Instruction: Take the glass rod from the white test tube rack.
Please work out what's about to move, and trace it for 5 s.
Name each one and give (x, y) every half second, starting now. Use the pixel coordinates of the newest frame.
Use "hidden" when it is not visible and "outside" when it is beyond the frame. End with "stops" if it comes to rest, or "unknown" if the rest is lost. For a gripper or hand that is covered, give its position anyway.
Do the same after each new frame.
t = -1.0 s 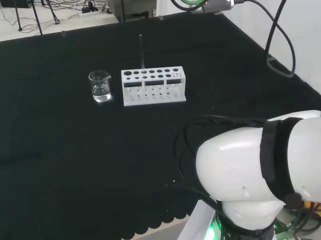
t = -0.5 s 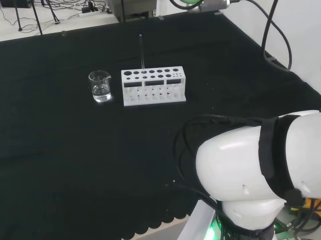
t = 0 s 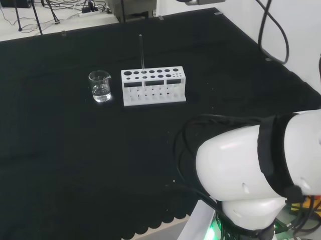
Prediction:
robot's hand: outside outside outside outside outside outside (141, 3) (140, 15) (140, 26) (148, 39) (149, 45)

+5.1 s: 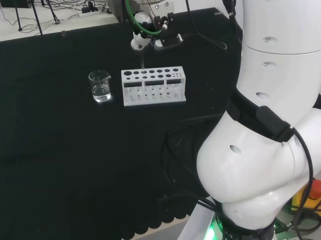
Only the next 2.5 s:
clear glass rod: (143, 65) (144, 65) (144, 65) (141, 61) (142, 47) (141, 28)
robot's hand: (149, 45) (145, 45) (146, 43) (146, 38) (148, 21) (151, 4)

